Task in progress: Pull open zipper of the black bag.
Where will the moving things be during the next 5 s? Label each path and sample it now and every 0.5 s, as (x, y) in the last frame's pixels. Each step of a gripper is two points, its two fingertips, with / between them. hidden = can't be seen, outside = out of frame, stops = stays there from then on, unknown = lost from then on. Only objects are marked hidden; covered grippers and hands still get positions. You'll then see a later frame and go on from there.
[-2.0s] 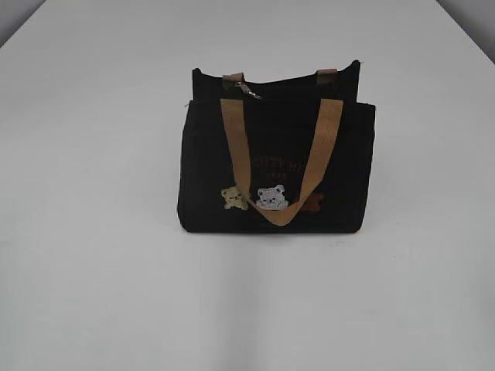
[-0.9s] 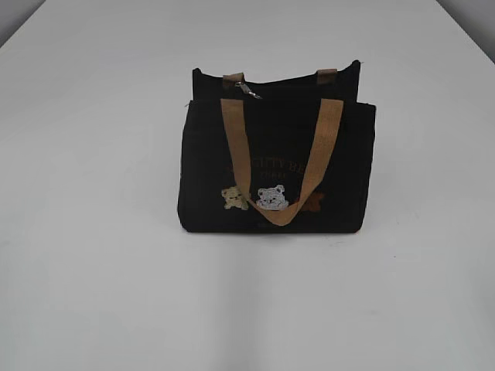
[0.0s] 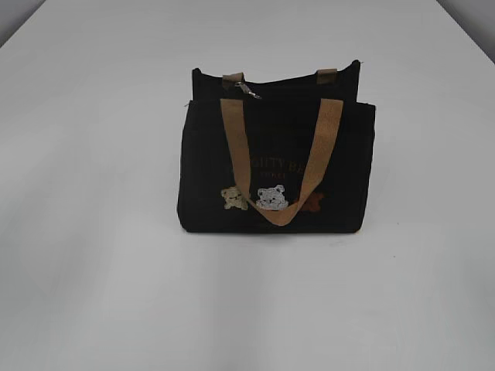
robot's left gripper: outside (162, 6)/outside (194, 95)/(213, 83) (205, 93)/(225, 82) (216, 101)/(220, 100) (210, 81)/(210, 81) (205, 90)/(216, 87) (215, 125)/(237, 119) (220, 122)/(225, 121) (223, 115)/(227, 114) (224, 114)/(229, 112)
robot's right gripper: outside outside outside outside (400, 102)/(428, 89) (280, 52)/(298, 32) (247, 79)/(265, 55) (254, 70)/(272, 44) (252, 74)/(270, 47) (231, 110)/(248, 81) (228, 118)/(246, 89)

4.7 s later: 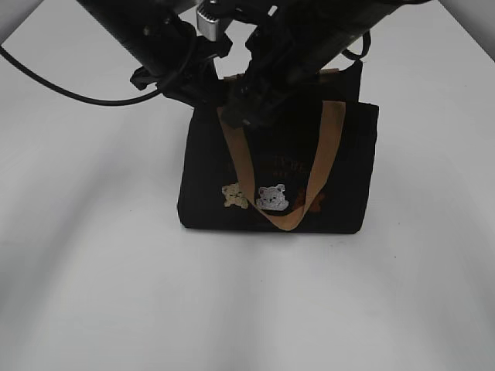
black tote bag with tan handles: (278, 153) (279, 152) (282, 153) (285, 154) (285, 155) (284, 156) (285, 156) (285, 157) (280, 159) (264, 159) (250, 158)
robot's left gripper: (224, 114)/(228, 113) (225, 113)/(229, 112) (227, 112)/(231, 110) (231, 111)/(235, 110) (227, 116)/(231, 115) (229, 115)/(233, 114) (232, 114)/(236, 113) (231, 116)/(235, 115) (227, 119)/(231, 117) (203, 126)/(206, 125) (180, 123)/(184, 123)
robot's right gripper: (228, 119)/(246, 89) (239, 112)/(252, 91) (250, 104)/(251, 102) (258, 99)/(263, 90) (260, 99)/(273, 74) (250, 106)/(262, 85) (246, 101)/(253, 88) (244, 100)/(246, 98) (264, 101)/(264, 100) (336, 96)/(336, 96) (397, 110)/(397, 110)

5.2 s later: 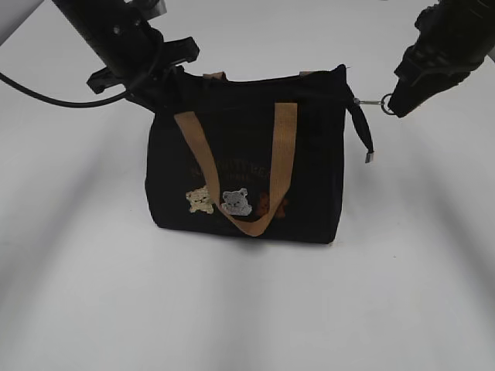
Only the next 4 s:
robot's left gripper: (179, 124)/(183, 123) (141, 86)/(167, 83) (24, 1)/outside outside outside stops
robot's right gripper: (394, 113)/(395, 112) (394, 113)/(436, 104) (485, 164)/outside outside outside stops

